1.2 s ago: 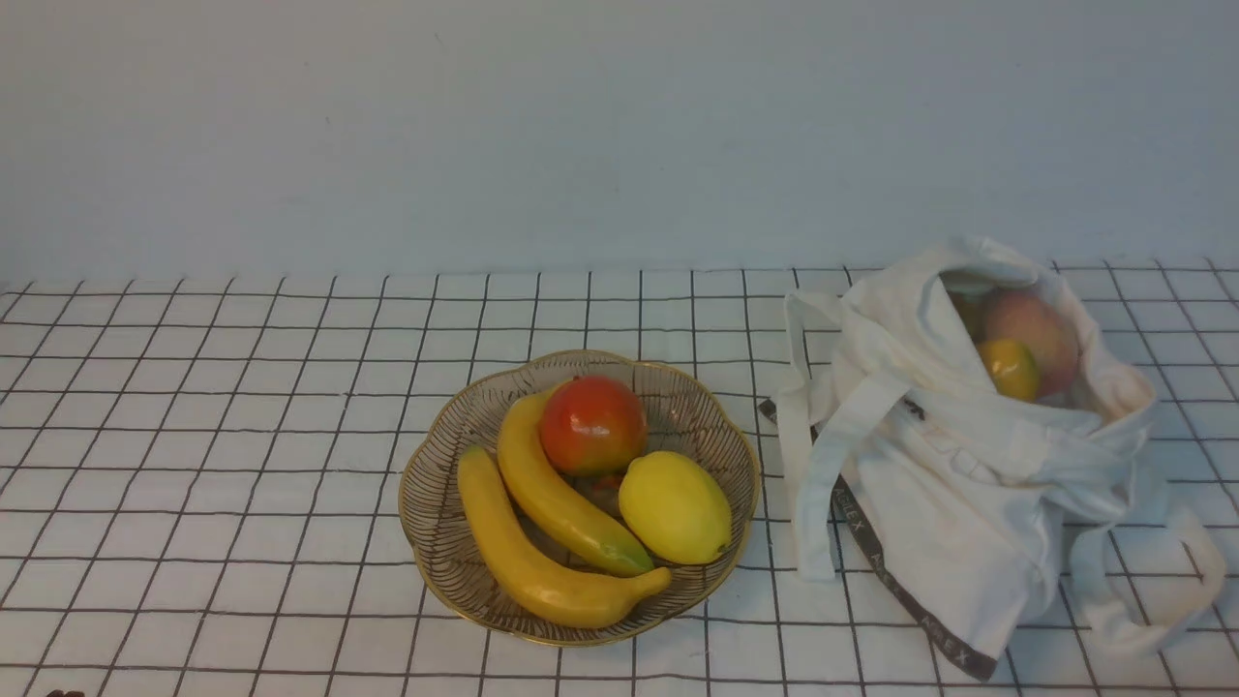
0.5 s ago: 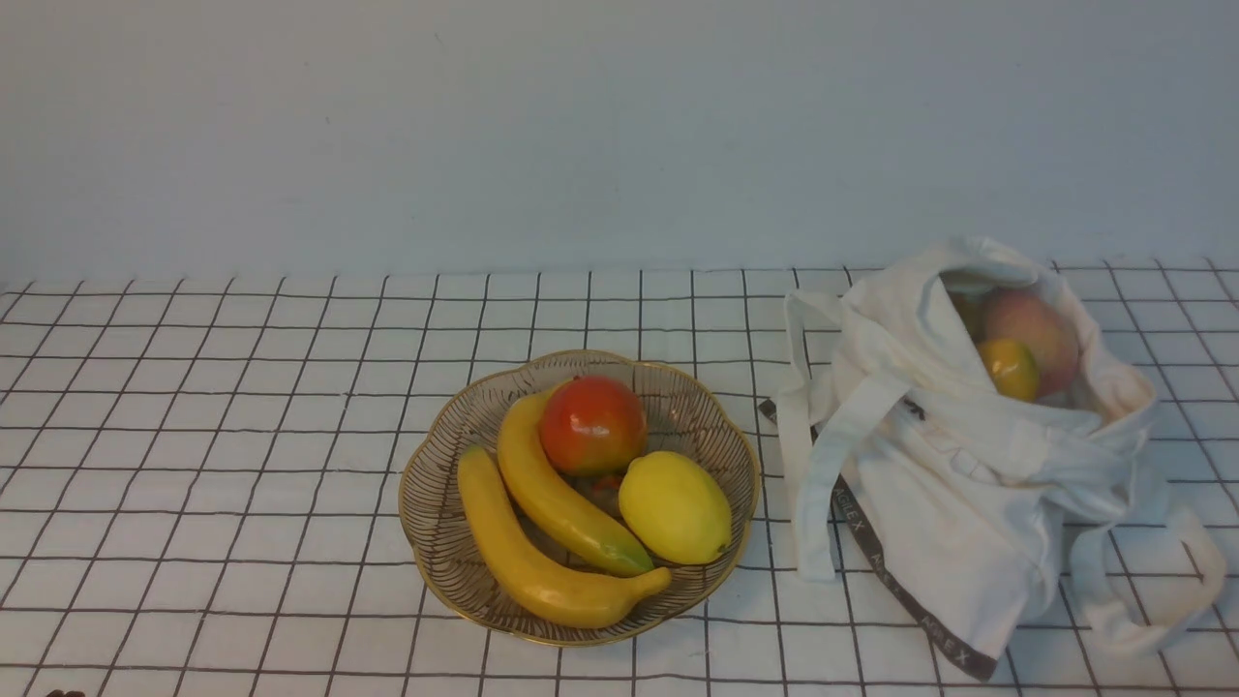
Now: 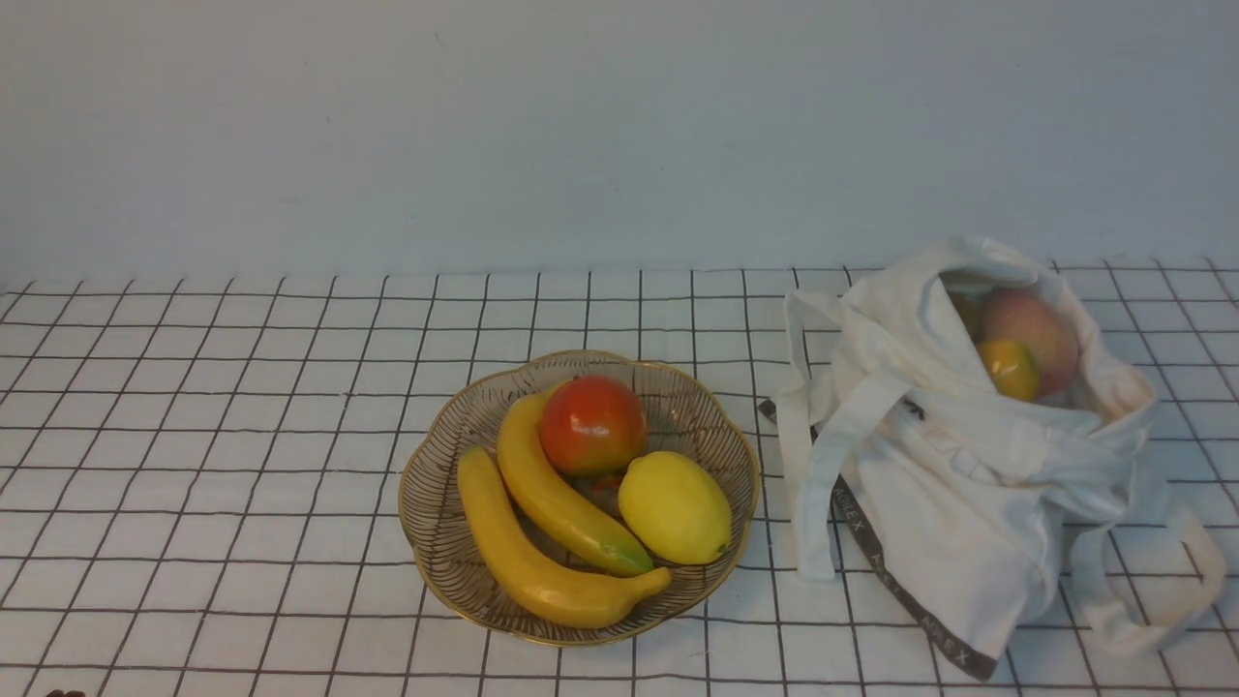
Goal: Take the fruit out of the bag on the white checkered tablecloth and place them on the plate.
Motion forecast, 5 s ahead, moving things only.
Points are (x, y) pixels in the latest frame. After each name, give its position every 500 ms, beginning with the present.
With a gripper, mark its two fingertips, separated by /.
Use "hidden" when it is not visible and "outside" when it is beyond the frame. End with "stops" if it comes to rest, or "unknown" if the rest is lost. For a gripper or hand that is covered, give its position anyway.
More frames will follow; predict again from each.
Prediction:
yellow-orange mango: (1005, 376) (1005, 376) (1005, 376) (1005, 376) (1005, 376) (1022, 335) (1067, 233) (1111, 132) (872, 289) (633, 447) (575, 489)
robot's right gripper: outside outside outside (1150, 261)/(1165, 262) (977, 338)/(1046, 339) (966, 364)/(1018, 363) (1057, 273)/(1120, 262) (1161, 71)/(1237, 61) (840, 212)/(893, 201) (613, 428)/(662, 408) (594, 432)/(647, 415)

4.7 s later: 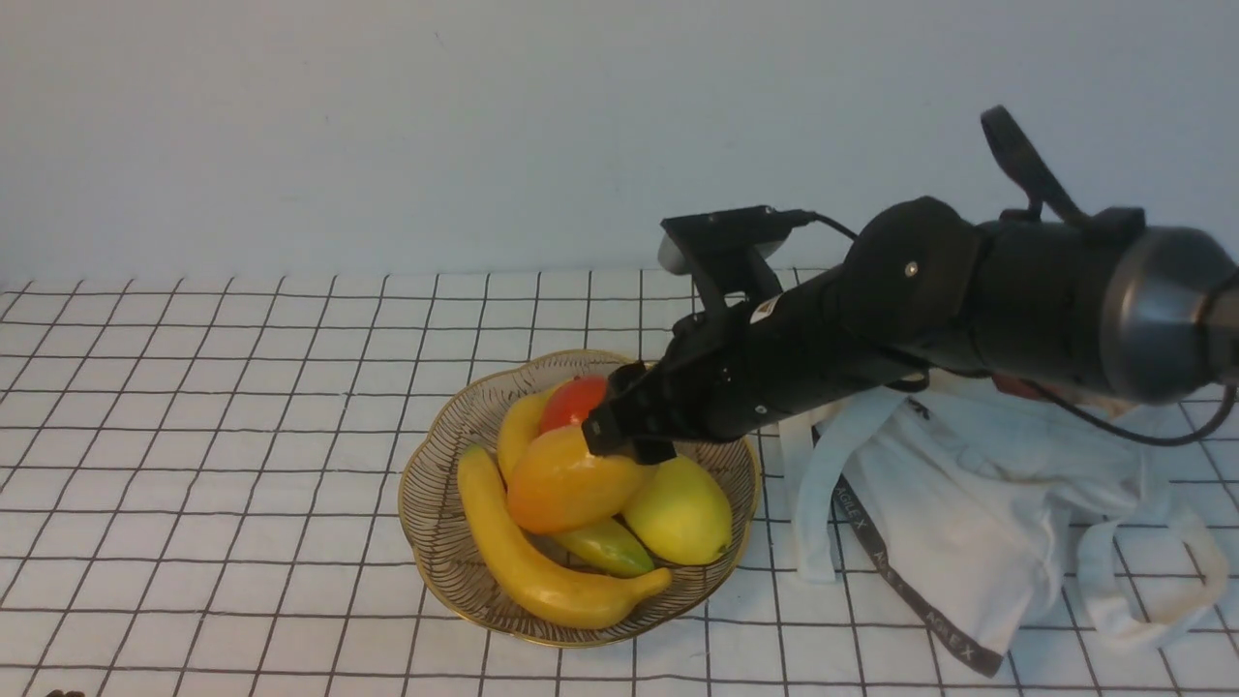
yellow-orange mango: (581, 476) (569, 498) (552, 515) stops
robot's right gripper: (599, 438)/(648, 420) (589, 435)/(658, 408) (773, 215)/(818, 197) outside outside outside outside outside outside stops

